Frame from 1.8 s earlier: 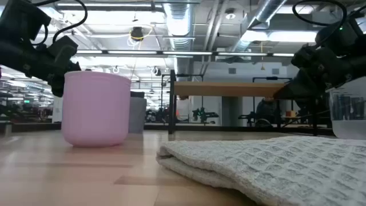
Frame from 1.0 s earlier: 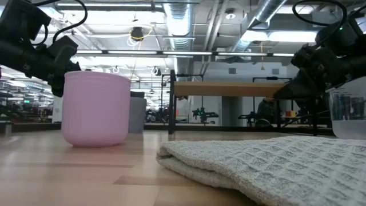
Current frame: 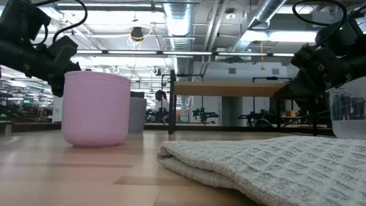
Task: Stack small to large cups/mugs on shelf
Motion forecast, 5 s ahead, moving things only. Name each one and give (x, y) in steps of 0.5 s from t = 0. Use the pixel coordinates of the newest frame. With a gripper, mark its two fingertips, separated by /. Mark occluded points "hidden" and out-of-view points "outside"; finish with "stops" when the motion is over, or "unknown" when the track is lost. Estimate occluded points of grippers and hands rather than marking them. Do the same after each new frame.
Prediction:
robot's left gripper: (100, 91)/(100, 91) (100, 91)/(100, 91) (100, 91)/(100, 91) (100, 91)/(100, 91) (101, 88)/(101, 88) (101, 89)/(101, 89) (100, 90)/(100, 90) (108, 63)/(110, 58) (111, 31)/(110, 29) (125, 56)/(126, 55) (136, 74)/(136, 72)

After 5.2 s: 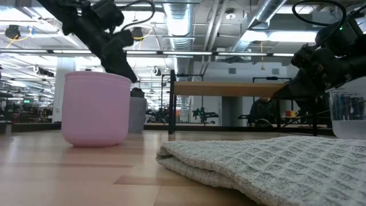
gray mug: (130, 115) (130, 115) (125, 115) (124, 115) (127, 109) (134, 79) (151, 57) (176, 52) (192, 59) (195, 65) (194, 68)
robot's left gripper: (135, 83)/(136, 81) (132, 100)/(132, 99) (129, 107)/(129, 107) (128, 107)/(128, 107) (131, 102)/(131, 102) (141, 69)/(141, 69) (154, 43)/(154, 43) (187, 34)/(187, 34) (200, 51)/(201, 51) (195, 56)/(195, 56) (199, 61)/(199, 61)

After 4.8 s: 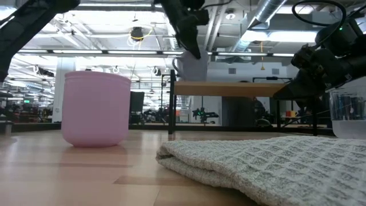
robot's left gripper: (198, 59)/(198, 58) (201, 61)/(201, 61) (200, 62)/(200, 61) (201, 61)/(202, 60) (199, 48)/(201, 46) (190, 43)/(190, 40) (181, 3)/outside outside outside (137, 13)/(136, 9) (130, 21)/(128, 15)

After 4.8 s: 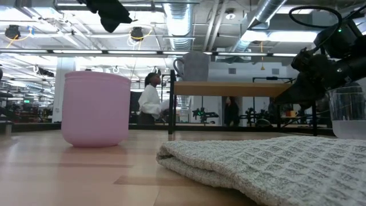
pink mug: (96, 109) (96, 109) (96, 109) (96, 109) (96, 109) (96, 109) (96, 109) (96, 109) (94, 108) (94, 105) (94, 100)
robot's left gripper: (131, 22)/(129, 17) (129, 23)/(127, 17) (125, 35)/(120, 23) (123, 39)/(120, 20) (120, 41)/(118, 22) (110, 60)/(103, 38) (112, 67)/(102, 46) (113, 78)/(107, 61) (110, 100)/(106, 89) (103, 110)/(100, 106) (102, 108)/(102, 107)

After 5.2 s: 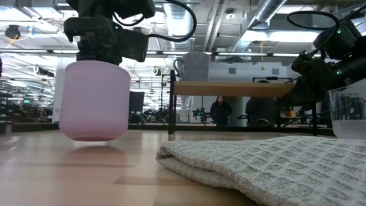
pink mug: (95, 101) (136, 57) (171, 19) (191, 21) (215, 53) (229, 80) (238, 100) (237, 102) (234, 109) stops
robot's left gripper: (104, 108)/(104, 108) (140, 69)/(140, 69) (179, 18)/(179, 18) (190, 30)/(190, 30) (215, 59)/(215, 59) (227, 99)/(227, 99) (232, 103)/(232, 103) (235, 102)/(235, 102) (229, 112)/(229, 112) (233, 115)/(233, 115) (231, 116)/(233, 115)
robot's right gripper: (276, 104)/(275, 106) (276, 104)/(275, 106) (276, 104)/(275, 106) (276, 105)/(276, 107) (276, 106)/(276, 107) (278, 108)/(278, 110) stops

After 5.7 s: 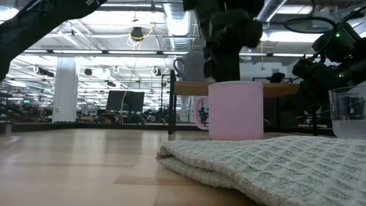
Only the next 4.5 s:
robot's left gripper: (231, 96)/(235, 89) (219, 28)/(223, 22) outside (133, 11)/(136, 5) (118, 40)/(120, 35) (111, 54)/(113, 49) (109, 59)/(111, 55) (109, 60)/(110, 57) (107, 63)/(108, 60) (106, 64)/(107, 61)
robot's right gripper: (279, 110)/(279, 112) (279, 109)/(279, 111) (275, 104)/(276, 106) (262, 40)/(261, 45) (246, 10)/(241, 26) (230, 30)/(226, 43) (228, 70)/(225, 80) (222, 74)/(221, 82) (226, 80)/(226, 87) (234, 84)/(233, 91)

